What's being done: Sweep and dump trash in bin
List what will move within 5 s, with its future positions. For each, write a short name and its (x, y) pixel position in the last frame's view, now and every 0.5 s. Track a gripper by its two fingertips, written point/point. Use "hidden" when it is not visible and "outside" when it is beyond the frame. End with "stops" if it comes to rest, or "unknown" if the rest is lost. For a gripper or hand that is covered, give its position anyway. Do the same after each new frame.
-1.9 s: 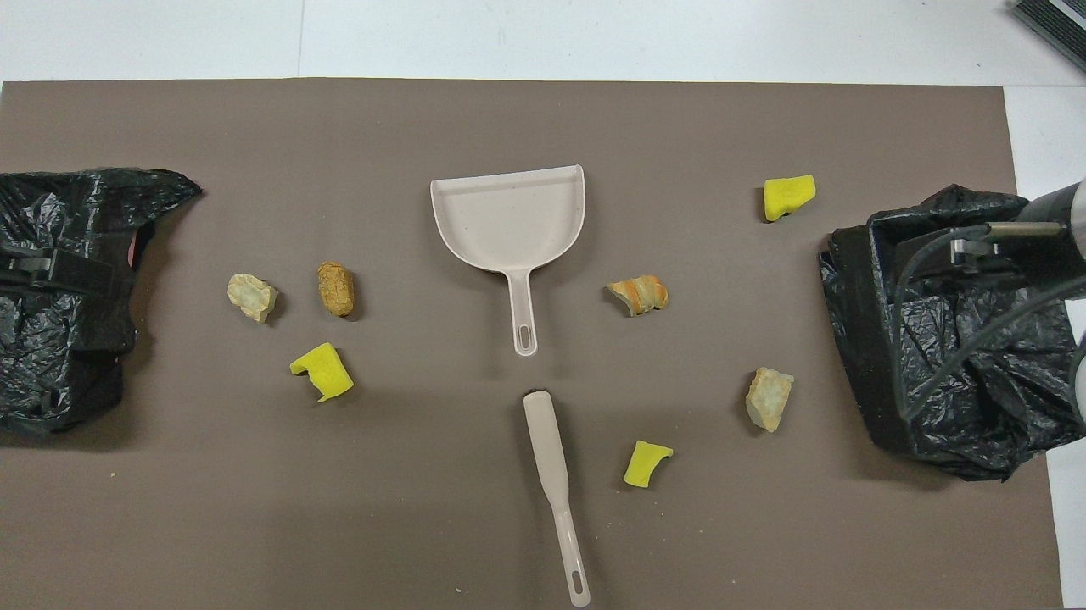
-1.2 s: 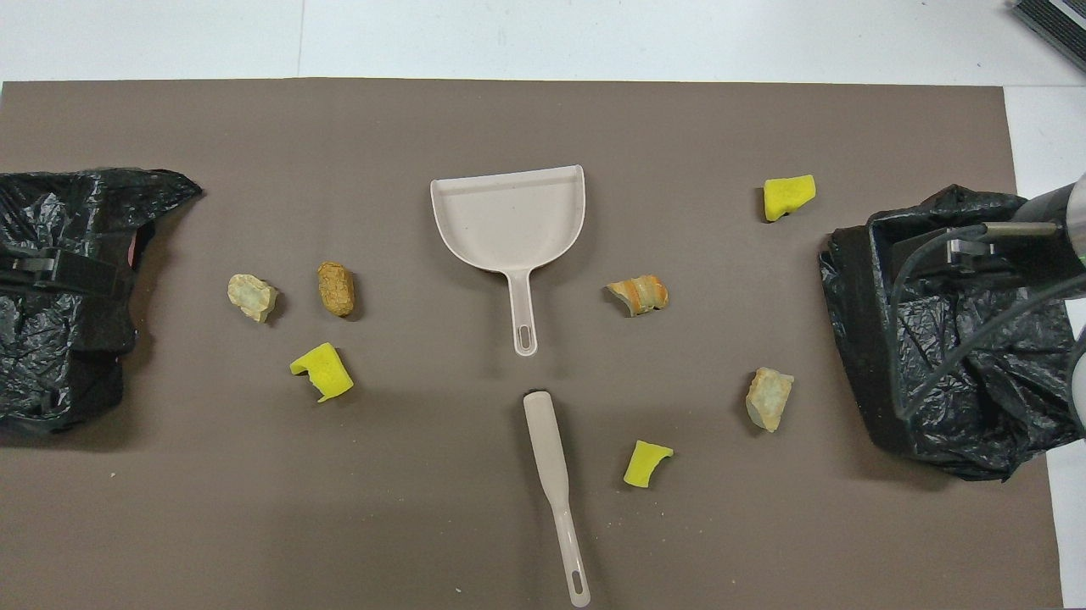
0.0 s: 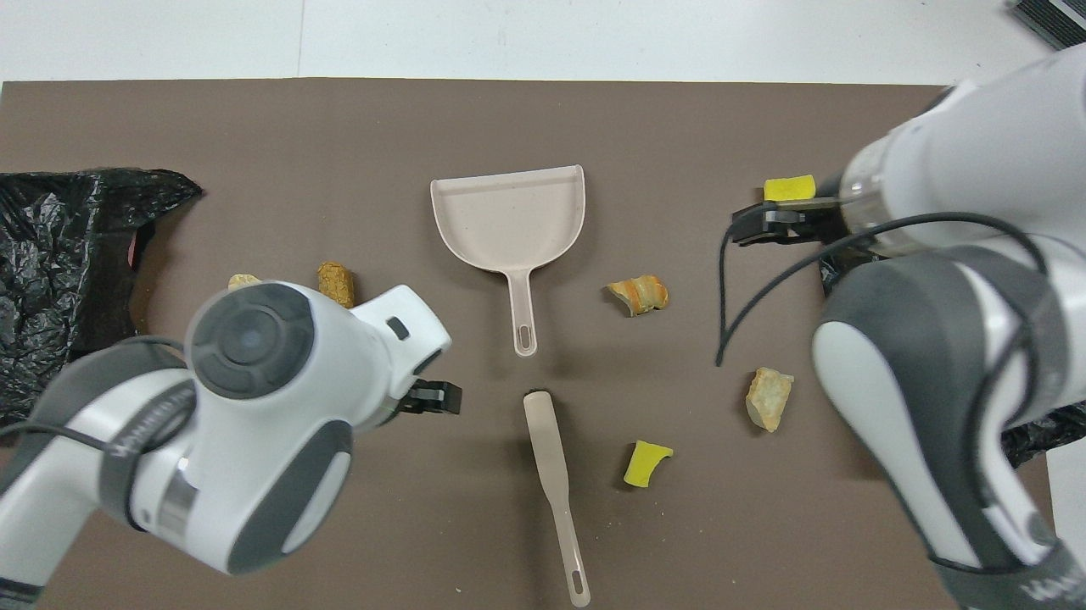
beige dustpan: (511, 230) (511, 230) (511, 230) (511, 230) (513, 225) (529, 182) (554, 141) (545, 196) (541, 272) (518, 321) (508, 341)
beige hand brush: (555, 491) (555, 491) (555, 491) hidden hidden hidden (463, 446) (361, 375) (248, 338) (217, 334) (254, 330)
pale striped pastry piece: (251, 297) (251, 297) (251, 297) (251, 297) (251, 297) (251, 297) (251, 297) (251, 297) (251, 297) (251, 297) (296, 300)
robot's left gripper: (434, 399)/(358, 392) (547, 470)/(479, 465) (593, 518)/(529, 514) (598, 520)/(536, 520) (572, 522)/(550, 523) (547, 517)/(530, 519) (477, 476)/(460, 480) (378, 404)/(359, 410) (265, 370)/(246, 375) (200, 365)/(180, 369) (258, 356)/(240, 357)
robot's right gripper: (823, 236)/(741, 236) (647, 264)/(576, 269) (567, 307)/(501, 313) (557, 320)/(495, 327) (534, 329)/(512, 330) (537, 318)/(515, 321) (630, 243)/(610, 253) (662, 249)/(650, 269) (667, 277)/(663, 300) (627, 302)/(629, 325) (618, 311)/(620, 333)

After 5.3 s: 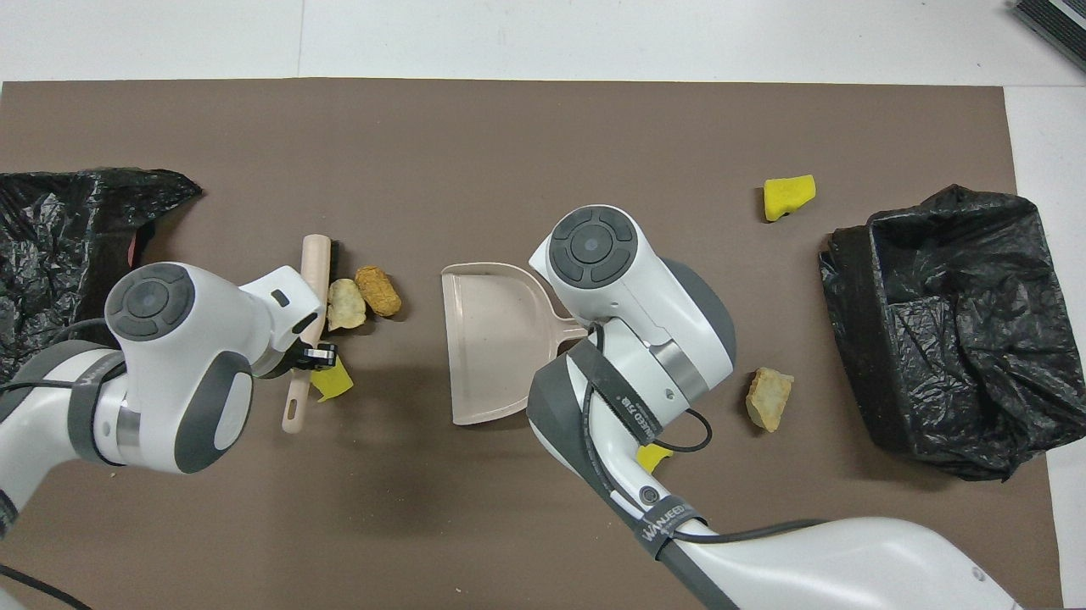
beige dustpan: (509, 341) (509, 341) (509, 339) (506, 333) (506, 332) (506, 332) (506, 332) (506, 332) (509, 325) (508, 324) (512, 309)
beige hand brush: (307, 329) (396, 352) (428, 367) (371, 371) (281, 404) (329, 406) (413, 402) (459, 420) (394, 381) stops
pale striped pastry piece: (344, 303) (433, 323) (479, 330) (487, 328) (487, 327) (487, 327) (488, 328) (494, 334) (495, 325) (493, 324) (495, 309)
brown nugget: (378, 290) (449, 294) (523, 319) (518, 318) (518, 317) (518, 317) (519, 316) (526, 309) (528, 302) (526, 300) (529, 286)
notched yellow sponge piece: (322, 371) hidden hidden hidden (325, 371) (366, 369) (448, 369) (488, 376) (489, 371) (487, 369) (487, 353)
robot's left gripper: (312, 360)/(295, 359) (408, 386)/(392, 384) (463, 397)/(446, 399) (369, 400)/(350, 408) (296, 432)/(278, 442) (346, 429)/(329, 435) (440, 432)/(423, 435) (453, 433)/(436, 436) (401, 404)/(384, 408) (409, 409)/(393, 412) (411, 411)/(394, 415)
robot's right gripper: (617, 311)/(618, 333) (617, 312)/(618, 333) (615, 311)/(617, 332) (613, 308)/(614, 330) (613, 308)/(614, 330) (613, 308)/(614, 330) (614, 309)/(614, 331) (617, 309)/(618, 331) (618, 306)/(618, 327) (614, 302)/(615, 323) (630, 281)/(630, 303)

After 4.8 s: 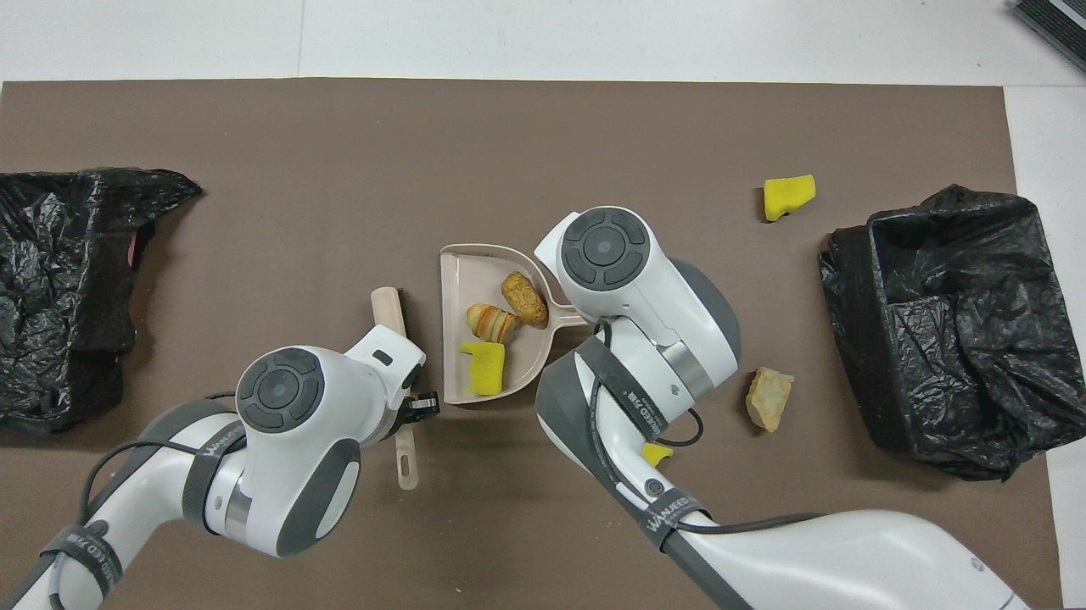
beige dustpan: (506, 322) (569, 285) (675, 262) (805, 275) (1010, 305) (1046, 327) (1048, 352) (1054, 342) (1028, 307) (935, 230) (735, 154)
beige hand brush: (397, 383) (410, 392) (443, 417) (478, 452) (509, 496) stops
pale striped pastry piece: (490, 322) (550, 286) (651, 263) (779, 276) (985, 305) (1006, 331) (969, 367) (941, 404) stops
brown nugget: (524, 298) (586, 262) (692, 238) (823, 251) (1030, 279) (1030, 293) (946, 312) (930, 311) (916, 264) hidden hidden
notched yellow sponge piece: (484, 366) (543, 332) (647, 313) (776, 328) (981, 357) (1020, 378) (1020, 403) (994, 404) (978, 393) stops
robot's left gripper: (411, 411)/(394, 414) (411, 413)/(394, 417) (476, 459)/(459, 463) (520, 519)/(503, 522) (523, 513)/(484, 521) (470, 416)/(407, 431) (359, 328)/(292, 341) (227, 299)/(152, 301) (127, 285)/(42, 286) (118, 272)/(27, 272) (111, 285)/(17, 285)
robot's right gripper: (613, 297)/(613, 318) (683, 256)/(682, 278) (848, 243)/(850, 267) (1024, 250)/(1026, 275) outside outside outside outside outside outside (873, 194)/(857, 220)

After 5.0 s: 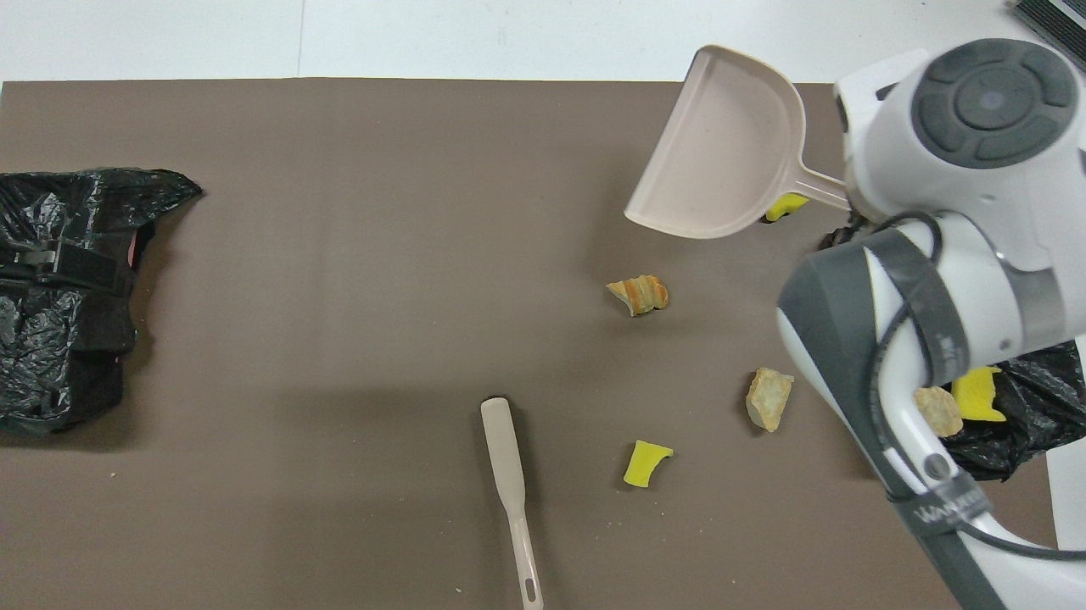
beige dustpan: (731, 152) (598, 93) (529, 128) (495, 159) (495, 167) stops
beige hand brush: (511, 496) (511, 496) (511, 496) (511, 496) (511, 496) (511, 496) (511, 496) (511, 496) (511, 496) (511, 491) (575, 466)
robot's left gripper: (110, 285)/(17, 285) (107, 289)/(14, 289) (110, 291)/(16, 291) (133, 311)/(41, 308) (151, 320)/(61, 315) (196, 290)/(109, 281) (314, 247)/(237, 239) (424, 240)/(355, 233) (485, 248)/(421, 240) (519, 264)/(459, 258) (503, 253)/(469, 250)
robot's right gripper: (870, 194)/(854, 219) (654, 200)/(630, 208) (537, 232)/(515, 232) (495, 257)/(474, 255) (503, 260)/(471, 257) (549, 304)/(477, 300) (583, 459)/(507, 459) (574, 548)/(505, 554) (546, 564)/(489, 573) (523, 565)/(505, 567) (577, 545)/(557, 543)

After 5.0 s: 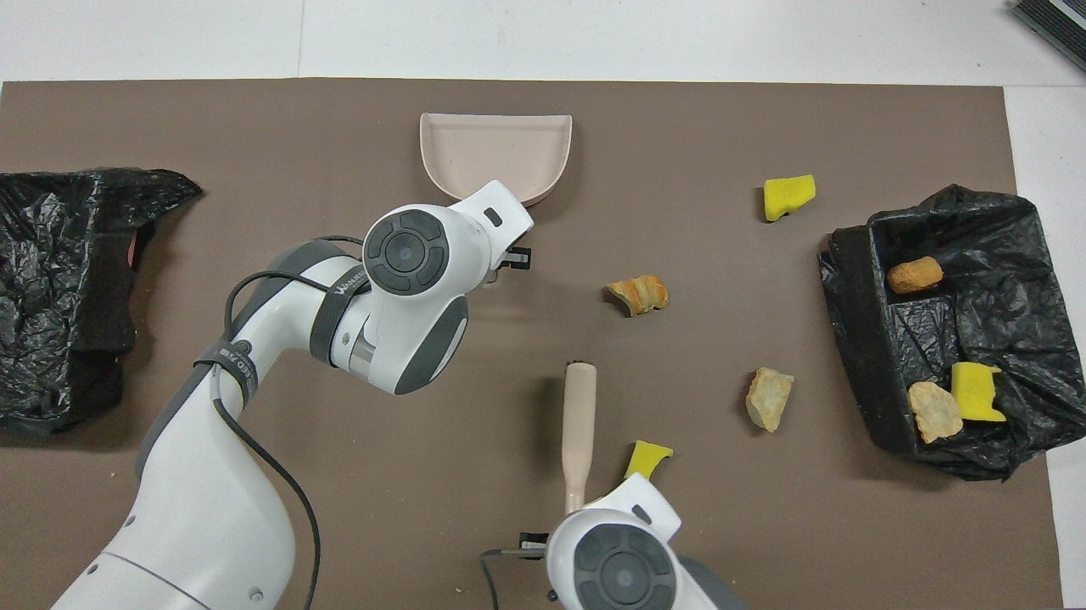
beige dustpan: (495, 171) (492, 165) (449, 171) (398, 193) (381, 214) (397, 243) (453, 274) (503, 295) (517, 307) (516, 319) (518, 324)
beige hand brush: (577, 466) (705, 437) (763, 426) (771, 429) (710, 391) (681, 382) (667, 444) (640, 515) (617, 511) (613, 464) (647, 393)
pale striped pastry piece: (769, 398) (769, 398) (764, 396) (754, 391) (689, 357) (644, 339) (636, 337) (636, 337) (636, 337) (634, 333) (618, 307)
small yellow sponge piece: (645, 463) (645, 463) (645, 463) (645, 463) (645, 463) (645, 463) hidden (645, 463) (644, 457) (637, 408) (633, 333)
robot's left gripper: (503, 253)/(469, 250) (493, 247)/(473, 245) (415, 246)/(393, 239) (334, 265)/(314, 253) (290, 264)/(276, 247) (289, 273)/(283, 252) (349, 296)/(346, 274) (396, 321)/(392, 300) (414, 329)/(411, 308) stops
robot's right gripper: (579, 544)/(559, 543) (709, 509)/(689, 503) (779, 496)/(760, 487) (784, 508)/(766, 499) (693, 460)/(675, 453) (657, 440)/(638, 432) (664, 498)/(646, 484) (581, 577)/(570, 558) (556, 558)/(547, 539) (560, 509)/(550, 494) (606, 448)/(591, 435)

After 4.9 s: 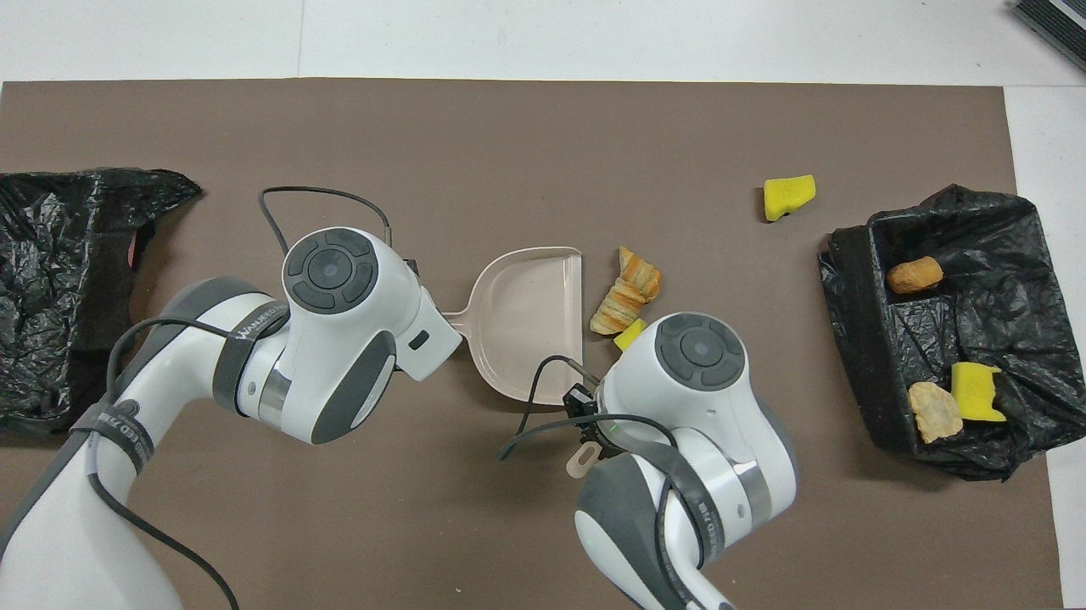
beige dustpan: (518, 324) (520, 324) (523, 325) (528, 325) (528, 325) (528, 324) (527, 324) (524, 324) (504, 305) (442, 258) (320, 243)
beige hand brush: (641, 403) (708, 323) (777, 242) (828, 214) (798, 233) (722, 294) (639, 351) (606, 343) (631, 324) (613, 385) (595, 487)
orange striped croissant piece: (638, 274) (638, 274) (638, 274) (638, 274) (633, 277) (622, 282) (572, 308) (536, 309) (519, 285) (461, 236) (347, 220)
pale striped pastry piece: (618, 307) (618, 307) (618, 307) (618, 307) (613, 310) (603, 317) (548, 340) (506, 353) (487, 332) (427, 289) (300, 278)
small yellow sponge piece: (633, 336) (656, 324) (684, 313) (684, 313) (676, 318) (657, 329) (598, 360) (557, 380) (537, 360) (479, 316) (353, 311)
thick yellow sponge piece: (787, 195) (787, 195) (787, 195) (787, 195) (758, 214) (689, 258) (601, 319) (557, 344) (535, 322) (476, 275) (354, 266)
robot's left gripper: (412, 331)/(413, 309) (412, 337)/(411, 316) (419, 350)/(415, 328) (426, 361)/(420, 340) (427, 362)/(421, 341) (427, 363)/(420, 342) (427, 368)/(419, 347) (425, 370)/(418, 350) (402, 350)/(396, 329) (333, 307)/(326, 286) (189, 283)/(185, 259)
robot's right gripper: (598, 450)/(584, 437) (686, 393)/(667, 387) (807, 312)/(787, 316) (862, 263)/(841, 267) (832, 273)/(813, 274) (760, 330)/(742, 334) (681, 426)/(665, 436) (654, 406)/(637, 414) (661, 399)/(642, 404) (636, 461)/(616, 463) (614, 580)/(594, 582)

